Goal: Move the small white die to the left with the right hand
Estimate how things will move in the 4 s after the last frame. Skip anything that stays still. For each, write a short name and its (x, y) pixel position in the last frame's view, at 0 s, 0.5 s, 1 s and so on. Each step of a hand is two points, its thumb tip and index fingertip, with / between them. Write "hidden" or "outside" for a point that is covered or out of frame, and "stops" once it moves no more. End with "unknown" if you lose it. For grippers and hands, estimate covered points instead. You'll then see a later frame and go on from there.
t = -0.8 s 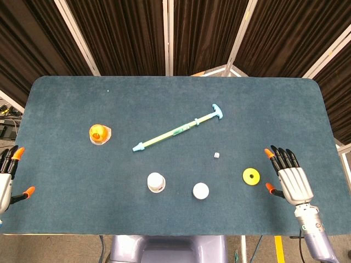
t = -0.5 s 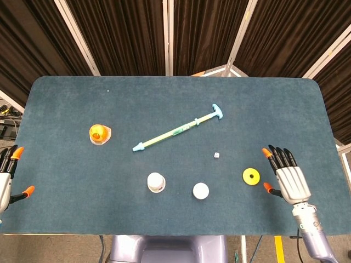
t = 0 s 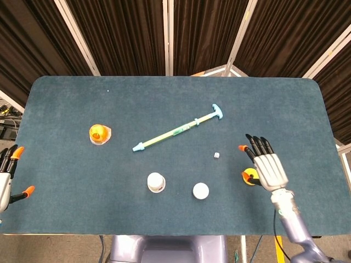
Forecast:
small white die: (217, 156) (217, 156) (217, 156) (217, 156) (216, 156) (215, 152) (216, 147) (213, 159) (197, 169)
right robot hand: (243, 174)/(240, 147) (223, 166)/(222, 145) (218, 162)/(217, 147) (218, 161)/(218, 150) (218, 159)/(218, 152) (217, 155)/(217, 148) (218, 151)/(218, 144) (231, 158)/(229, 138) (258, 174)/(257, 152)

